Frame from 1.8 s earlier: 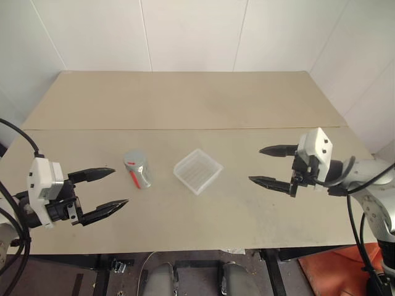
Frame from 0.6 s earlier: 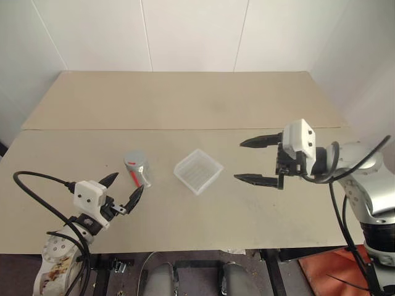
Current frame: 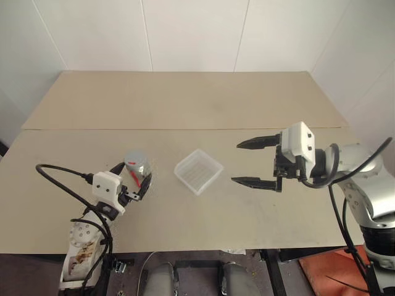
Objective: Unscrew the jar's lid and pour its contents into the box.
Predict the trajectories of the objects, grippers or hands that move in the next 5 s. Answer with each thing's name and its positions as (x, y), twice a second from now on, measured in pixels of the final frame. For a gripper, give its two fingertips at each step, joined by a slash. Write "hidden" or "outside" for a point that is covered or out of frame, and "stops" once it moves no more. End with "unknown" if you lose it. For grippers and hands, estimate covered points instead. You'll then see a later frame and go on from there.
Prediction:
silver jar with red stripe: (139, 170) (139, 170) (142, 168) (147, 161) (164, 146) (172, 141) (171, 142) (164, 152) (160, 153) (163, 150) (167, 146)
grey lid with red mark: (135, 158) (136, 158) (139, 156) (144, 147) (160, 126) (169, 121) (167, 121) (160, 130) (156, 134) (159, 131) (163, 127)
left gripper: (125, 162)/(151, 173) (129, 160)/(155, 168) (134, 156)/(156, 163) (145, 147)/(162, 154) (175, 131)/(181, 147) (186, 126)/(186, 144) (183, 127)/(187, 144) (176, 139)/(180, 159) (176, 140)/(176, 159) (179, 136)/(178, 155) (182, 133)/(182, 151)
right gripper: (236, 146)/(231, 179) (235, 146)/(230, 179) (230, 143)/(225, 176) (215, 132)/(208, 166) (163, 97)/(147, 125) (164, 105)/(149, 129) (158, 107)/(148, 128) (142, 117)/(150, 143) (170, 105)/(169, 134) (169, 104)/(160, 133) (156, 108)/(143, 136)

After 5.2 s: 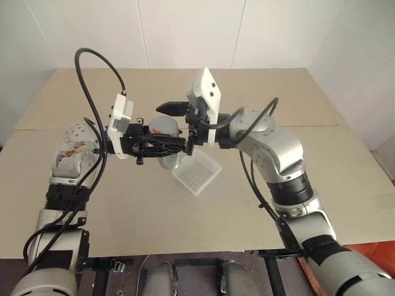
silver jar with red stripe: (167, 146) (151, 150) (163, 144) (161, 145) (157, 144) (162, 144) (168, 144) (167, 144) (160, 144) stops
grey lid with red mark: (164, 126) (146, 132) (159, 125) (156, 126) (152, 125) (158, 125) (164, 125) (163, 124) (156, 124) stops
left gripper: (182, 132)/(183, 150) (168, 136)/(168, 155) (178, 129)/(178, 148) (176, 130)/(176, 148) (171, 131)/(172, 148) (177, 130)/(178, 148) (182, 130)/(183, 147) (182, 130)/(182, 147) (175, 130)/(177, 147) stops
right gripper: (156, 109)/(141, 138) (194, 98)/(182, 123) (162, 102)/(154, 136) (159, 104)/(150, 136) (159, 106)/(149, 137) (156, 103)/(147, 135) (154, 100)/(144, 134) (152, 102)/(141, 134) (164, 104)/(154, 135) (175, 108)/(166, 139) (160, 102)/(151, 135)

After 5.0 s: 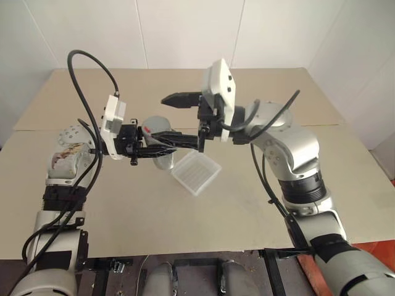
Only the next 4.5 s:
silver jar with red stripe: (160, 146) (161, 146) (161, 147) (152, 146) (164, 131) (186, 114) (195, 130) (173, 118) (162, 139) (153, 157)
grey lid with red mark: (156, 126) (157, 127) (157, 120) (242, 141) (250, 172) (257, 174) stops
left gripper: (176, 131)/(177, 149) (177, 132)/(178, 150) (177, 133)/(178, 150) (165, 134)/(169, 150) (170, 122)/(181, 132) (196, 119)/(204, 111) (203, 132)/(208, 134) (173, 115)/(180, 102) (159, 131)/(172, 128) (146, 146)/(167, 150)
right gripper: (160, 102)/(151, 135) (154, 107)/(144, 139) (151, 107)/(144, 128) (241, 131)/(230, 143) (248, 157)/(235, 172) (236, 147)/(229, 169) (227, 142)/(221, 163) (229, 141)/(221, 165) (229, 137)/(219, 161) (229, 134)/(218, 158)

